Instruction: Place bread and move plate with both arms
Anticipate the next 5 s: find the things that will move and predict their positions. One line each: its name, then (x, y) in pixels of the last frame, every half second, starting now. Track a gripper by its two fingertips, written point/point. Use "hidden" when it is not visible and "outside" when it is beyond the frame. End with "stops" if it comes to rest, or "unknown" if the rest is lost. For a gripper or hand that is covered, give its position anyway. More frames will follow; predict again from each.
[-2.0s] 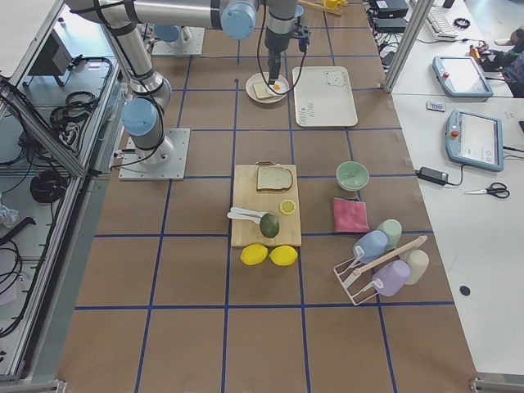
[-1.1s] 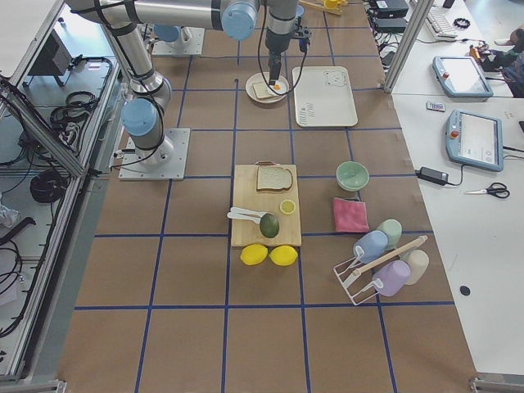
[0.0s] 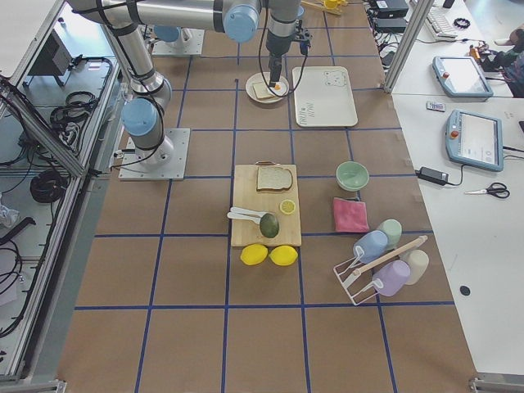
robot's right gripper: (272, 69)/(272, 87) (272, 69)/(272, 87) (276, 83)/(275, 101) (288, 116)/(284, 134) (293, 146)/(288, 164) (289, 161)/(285, 173) (287, 164)/(283, 176) (285, 167)/(282, 177) (284, 170)/(282, 176) (282, 173)/(282, 173) (283, 171)/(283, 171)

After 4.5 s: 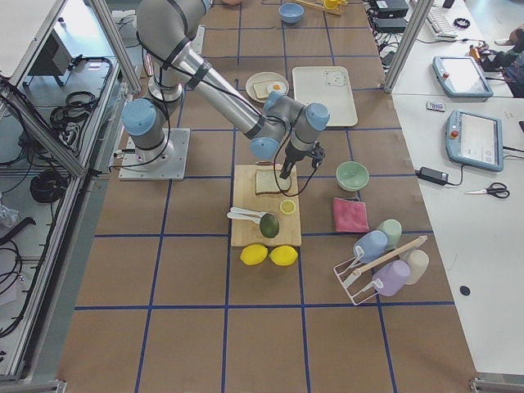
plain bread slice: (273, 181) (275, 177) (278, 174) (280, 159) (282, 131) (281, 110) (277, 96) (272, 82) stops
robot's right gripper: (282, 173)/(282, 173) (283, 171)/(283, 171) (285, 163)/(285, 163) (290, 149)/(290, 149) (290, 123)/(290, 123) (291, 85)/(291, 85) (284, 66)/(283, 66) (278, 65)/(278, 65) (276, 68)/(276, 68) (281, 67)/(278, 75) (296, 59)/(291, 73)

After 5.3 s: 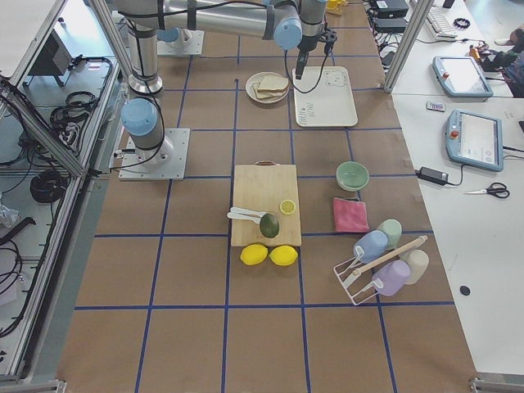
plain bread slice: (273, 84) (273, 84) (273, 84) (273, 84) (273, 84) (273, 84) (274, 84) (274, 85) (274, 86) (278, 83) (285, 78)
round white plate: (267, 88) (267, 88) (267, 88) (267, 88) (267, 88) (267, 88) (267, 88) (267, 89) (268, 90) (272, 87) (278, 81)
bread slice with fried egg: (269, 89) (269, 89) (269, 89) (269, 89) (269, 89) (269, 89) (269, 89) (269, 90) (269, 91) (273, 88) (280, 83)
robot's left gripper: outside outside/(283, 5) (278, 28)/(281, 37) (274, 46)/(277, 56) (270, 56)/(274, 66) (269, 62)/(273, 72) (267, 63)/(270, 74) (267, 65)/(269, 74) (264, 74)/(266, 78) (267, 75)/(267, 75) (272, 70)/(272, 71)
robot's right gripper: (303, 63)/(298, 79) (289, 65)/(286, 80) (285, 62)/(282, 78) (285, 62)/(283, 78) (284, 62)/(283, 78) (283, 60)/(281, 77) (282, 61)/(280, 77) (281, 62)/(279, 79) stops

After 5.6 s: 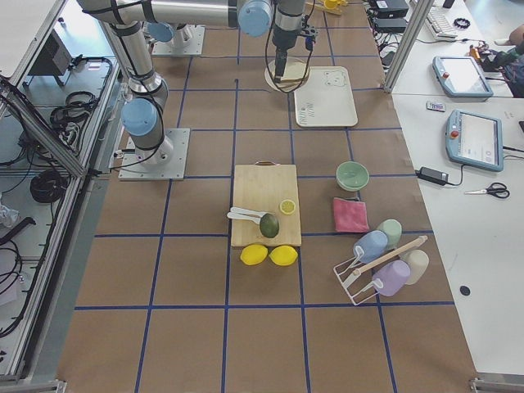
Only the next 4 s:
plain bread slice: (292, 71) (308, 75) (323, 80) (331, 83) stops
round white plate: (287, 74) (302, 78) (318, 82) (326, 86) stops
bread slice with fried egg: (287, 76) (303, 80) (319, 85) (327, 88) stops
robot's left gripper: (283, 59)/(283, 59) (304, 51)/(305, 52) (322, 62)/(322, 62) (321, 69)/(321, 70) (320, 63)/(323, 68) (316, 26)/(319, 35) outside outside outside

